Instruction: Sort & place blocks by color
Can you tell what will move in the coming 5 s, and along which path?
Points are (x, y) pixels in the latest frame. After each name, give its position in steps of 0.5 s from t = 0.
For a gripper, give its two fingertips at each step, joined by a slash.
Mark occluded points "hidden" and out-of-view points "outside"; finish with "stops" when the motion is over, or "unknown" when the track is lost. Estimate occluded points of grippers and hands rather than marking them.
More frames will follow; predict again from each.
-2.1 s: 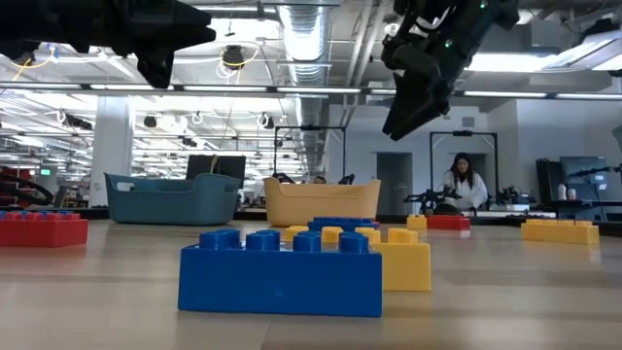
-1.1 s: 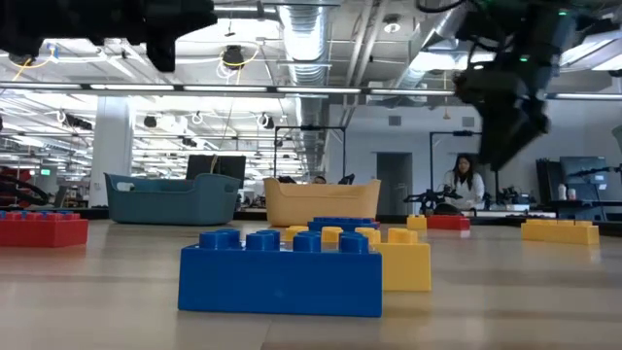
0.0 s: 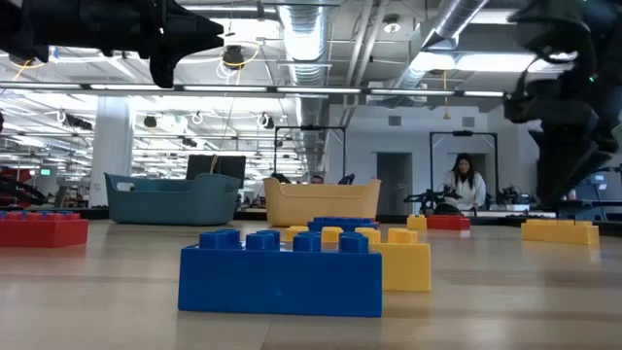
yellow brick: (560, 231) (560, 231) (560, 231) (560, 231) (560, 231) (556, 230) (472, 161) (381, 131) hidden hidden hidden
robot's left gripper: (223, 40)/(223, 31) (225, 42)/(225, 33) (225, 43)/(225, 34) (225, 43)/(225, 34) (225, 43)/(225, 34) (225, 42)/(225, 33) (225, 41)/(225, 32) (226, 41)/(226, 33) (226, 54)/(226, 46) stops
robot's right gripper: (540, 198)/(554, 200) (543, 208)/(556, 211) (527, 196)/(535, 198) (535, 186)/(541, 190) (540, 211)/(556, 210) (537, 241)/(543, 238) (456, 167)/(461, 175) (363, 115)/(369, 124) (323, 131)/(333, 143) (342, 100)/(351, 118) (403, 37)/(400, 63)

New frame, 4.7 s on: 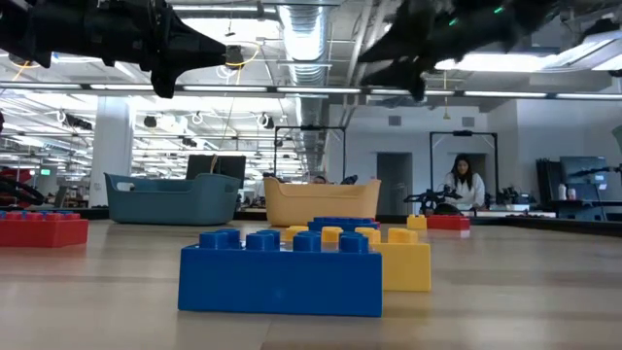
blue brick: (37, 223) (37, 223) (37, 223) (37, 223) (37, 223) (37, 223) (37, 223) (37, 223) (36, 223) (177, 141) hidden
robot's left gripper: (226, 58)/(226, 51) (226, 58)/(226, 51) (226, 57)/(226, 49) (226, 57)/(226, 49) (220, 88)/(222, 80) (159, 151)/(163, 146) (105, 171)/(113, 156) (49, 196)/(64, 186) (24, 228)/(29, 234) (146, 183)/(148, 179) (383, 10)/outside
robot's right gripper: (358, 61)/(362, 83) (422, 7)/(413, 36) outside/(413, 25) outside/(415, 23) (425, 5)/(413, 36) (425, 6)/(413, 37) (425, 10)/(413, 41) (425, 11)/(413, 41) (425, 11)/(413, 41) (425, 11)/(413, 41) (428, 7)/(416, 37)

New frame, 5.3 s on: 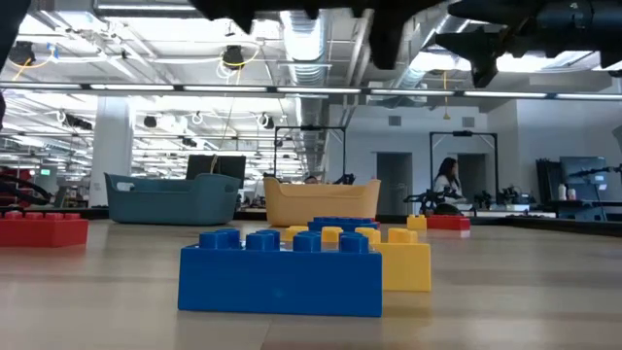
robot's left gripper: outside outside outside outside outside (375, 8)/outside (289, 42)/(287, 28) (258, 50)/(254, 39) (223, 45)/(220, 34) (224, 53)/(220, 42) (224, 54)/(220, 43)
robot's right gripper: (446, 11)/(434, 41) (458, 13)/(445, 43) (458, 14)/(445, 43) (458, 17)/(446, 46) (458, 19)/(446, 48) (454, 26)/(443, 55) (436, 43)/(430, 69) (428, 71)/(430, 95) (412, 119)/(421, 129) (440, 184)/(455, 186) (447, 214)/(464, 212)

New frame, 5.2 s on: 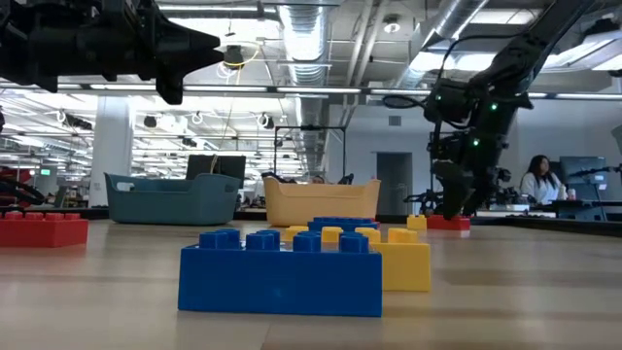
red brick: (448, 223) (455, 217) (395, 119) (323, 70) (256, 96) (217, 121) (191, 193) hidden hidden hidden hidden
robot's left gripper: (224, 54)/(220, 43) (224, 55)/(221, 44) (224, 55)/(220, 41) (226, 64)/(221, 30) (224, 45)/(216, 8) (224, 46)/(216, 9) (225, 49)/(217, 13) (225, 51)/(214, 13) (227, 58)/(214, 21) (149, 118)/(108, 72) outside
robot's right gripper: (445, 219)/(465, 217) (454, 229)/(462, 228) (397, 132)/(403, 139) (325, 63)/(329, 77) (245, 99)/(252, 109) (208, 123)/(216, 135) (212, 117)/(227, 136) (272, 97)/(285, 113) (364, 47)/(364, 78) (377, 37)/(374, 67) (378, 23)/(374, 57)

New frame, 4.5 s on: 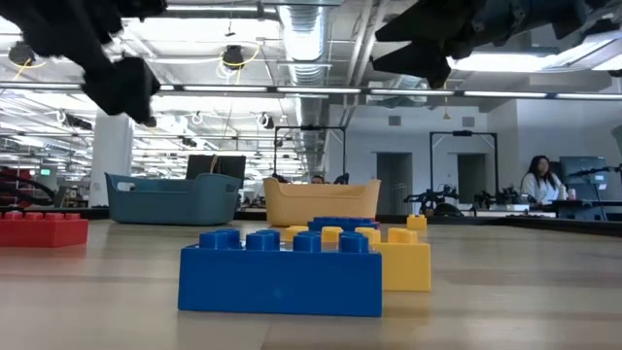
yellow brick: hidden hidden hidden hidden hidden hidden hidden hidden (211, 39) (257, 81) (312, 131)
robot's left gripper: (149, 118)/(108, 72) outside outside outside outside outside outside outside (186, 58)/(180, 54) (293, 75)/(296, 71) (315, 133)/(319, 129)
robot's right gripper: (377, 37)/(374, 67) (378, 23)/(374, 57) stops

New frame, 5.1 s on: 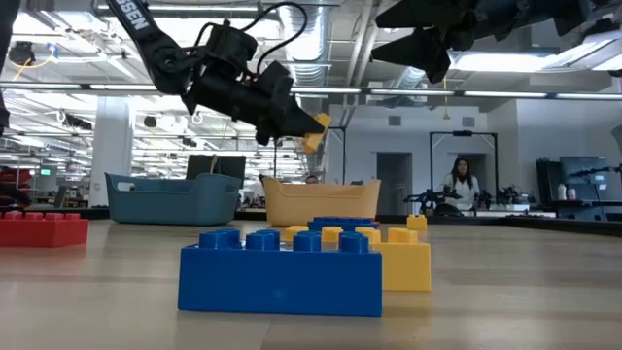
robot's left gripper: (318, 135)/(323, 130) (316, 138)/(321, 133) (314, 138)/(322, 130) (305, 48)/(300, 31) (262, 0)/outside outside (242, 6)/outside (245, 21)/(239, 6) (246, 20)/(239, 5) (246, 17)/(240, 1) (246, 15)/outside
robot's right gripper: (377, 23)/(373, 56) (377, 23)/(373, 57) (377, 23)/(373, 56) (378, 28)/(375, 61) (378, 19)/(375, 53) (347, 113)/(354, 127) (348, 191)/(362, 194) (340, 205)/(354, 210) (345, 196)/(352, 203) (347, 195)/(354, 206) (340, 226)/(348, 234)

